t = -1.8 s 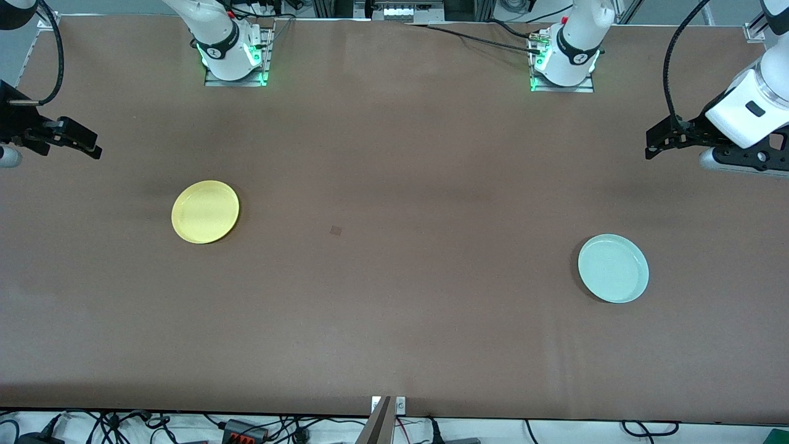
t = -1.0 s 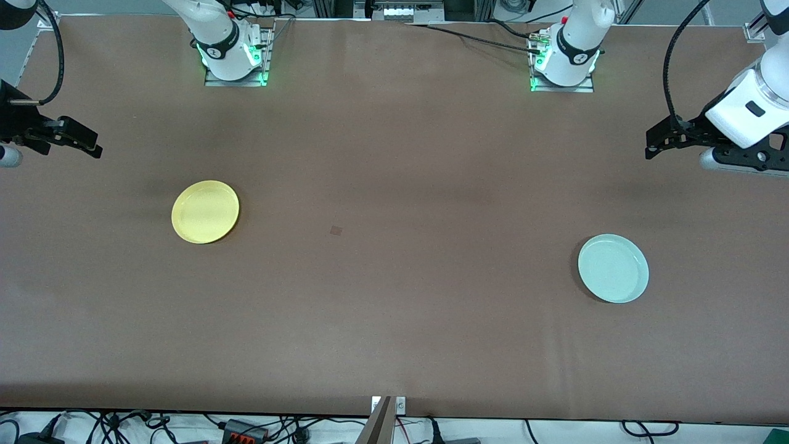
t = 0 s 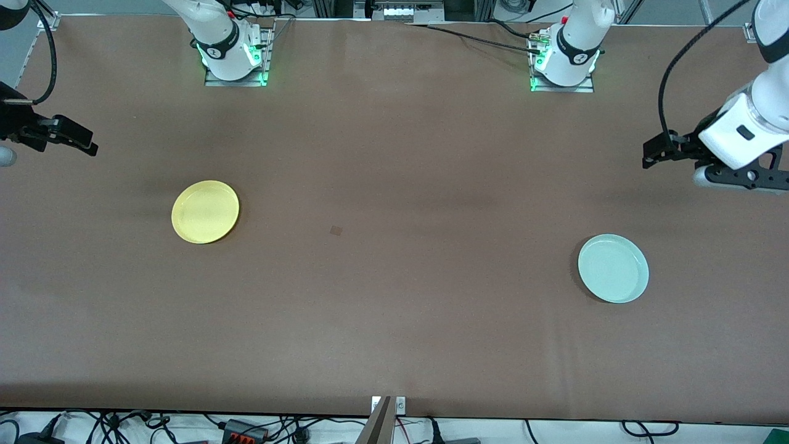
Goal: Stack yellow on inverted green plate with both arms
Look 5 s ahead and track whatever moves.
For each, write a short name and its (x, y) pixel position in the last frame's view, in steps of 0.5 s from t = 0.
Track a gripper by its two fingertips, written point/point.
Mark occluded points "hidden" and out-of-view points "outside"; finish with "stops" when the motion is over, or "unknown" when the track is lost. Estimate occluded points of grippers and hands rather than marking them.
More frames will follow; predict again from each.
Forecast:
pale green plate: (613, 268) (613, 268) (613, 268) (613, 268) (613, 268) (613, 268) (616, 271) (619, 275) (623, 265) (600, 254) (554, 251)
robot's left gripper: (646, 165)/(694, 169) (671, 210)/(713, 209) (670, 250)/(707, 247) (655, 260)/(685, 262) (638, 269)/(664, 272) (635, 273)/(651, 276) (640, 275)/(645, 276) (649, 279)/(650, 279) (663, 269)/(664, 269) (646, 256)/(648, 257) (584, 241)/(586, 241)
robot's right gripper: (46, 148)/(93, 152) (46, 148)/(93, 152) (46, 148)/(93, 152) (55, 152)/(102, 154) (81, 167)/(124, 169) (111, 185)/(150, 187) (138, 205)/(172, 208) (155, 207)/(185, 211) (157, 204)/(185, 209) (172, 205)/(183, 206) (174, 205)/(176, 205)

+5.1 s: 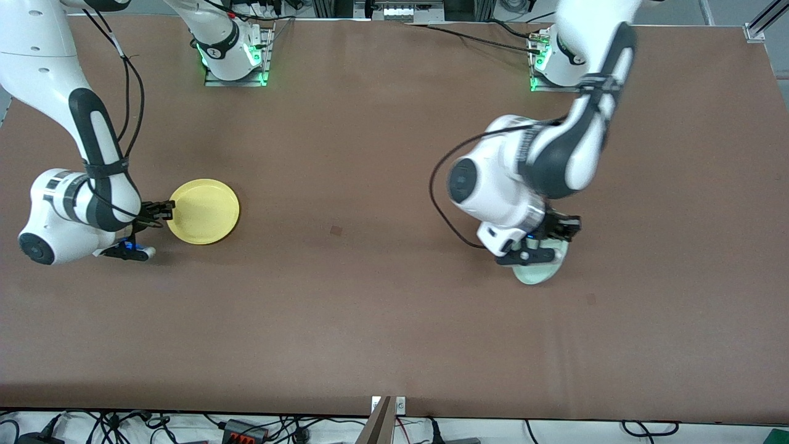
yellow plate: (202, 211) (191, 217) stops
pale green plate: (541, 250) (505, 241) (488, 236) (485, 231) (458, 231) (444, 236) (438, 239) (443, 239) (442, 238) (438, 236) (434, 234)
robot's left gripper: (567, 238)/(568, 237) (518, 222)/(519, 222) (503, 216)/(504, 216) (497, 209)/(499, 207) (456, 218)/(475, 206) (416, 222)/(446, 209) (409, 239)/(439, 224) (413, 236)/(441, 221) (401, 236)/(428, 219) (399, 235)/(428, 221) (391, 229)/(419, 215)
robot's right gripper: (170, 204)/(171, 204) (149, 207)/(150, 207) stops

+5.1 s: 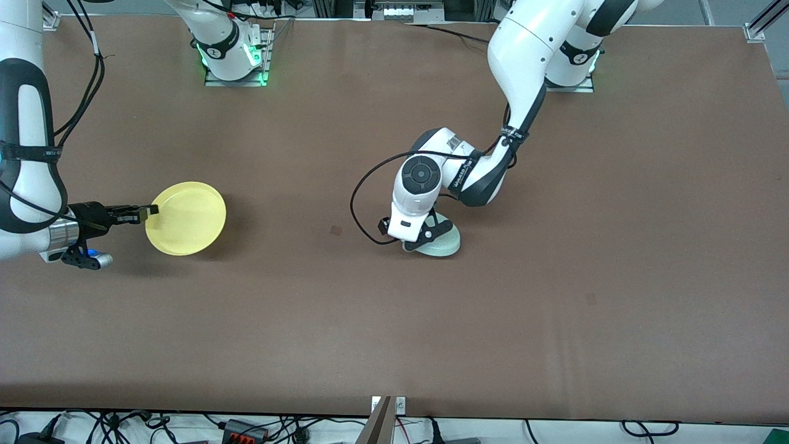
yellow plate: (186, 218) (186, 218) (188, 218) (223, 220) (298, 233) (347, 235) (385, 232) (423, 229) (434, 229) stops
robot's left gripper: (390, 228)/(418, 214) (394, 228)/(426, 226) (408, 236)/(443, 236) (477, 253)/(518, 255) (552, 230)/(600, 233) (613, 198)/(663, 205) (640, 174)/(689, 180) stops
robot's right gripper: (155, 208)/(156, 208) (155, 208)/(156, 208) (156, 209)/(156, 209) (187, 211)/(188, 211) (266, 222)/(267, 222) (339, 225)/(340, 225) (378, 217)/(378, 218) (403, 209)/(404, 209) (407, 212)/(408, 212) stops

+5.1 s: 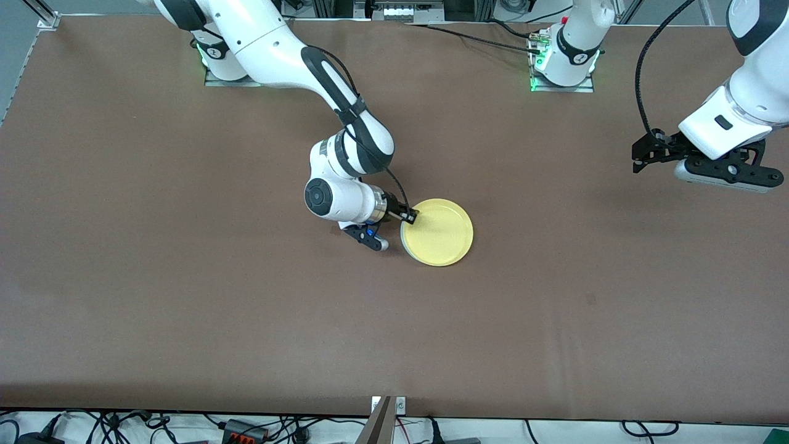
robot's left gripper: (636, 169)/(686, 178) (636, 169)/(685, 178) (636, 169)/(685, 177) (636, 169)/(685, 177) (638, 166)/(687, 174) (650, 164)/(701, 172) stops
robot's right gripper: (407, 209)/(415, 214) (371, 213)/(400, 223) (284, 215)/(322, 223) (194, 224)/(235, 230) (150, 222)/(193, 232) (89, 205)/(133, 217) (45, 198)/(93, 206) (15, 188)/(66, 194) (14, 183)/(65, 188) (16, 183)/(67, 188) (30, 171)/(79, 177)

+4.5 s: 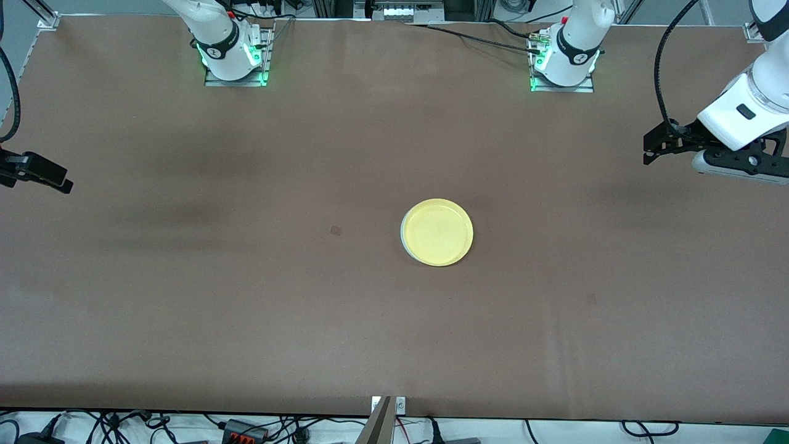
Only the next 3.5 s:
robot's right gripper: (16, 183)/(67, 188) (30, 172)/(79, 177) (36, 163)/(85, 168) stops

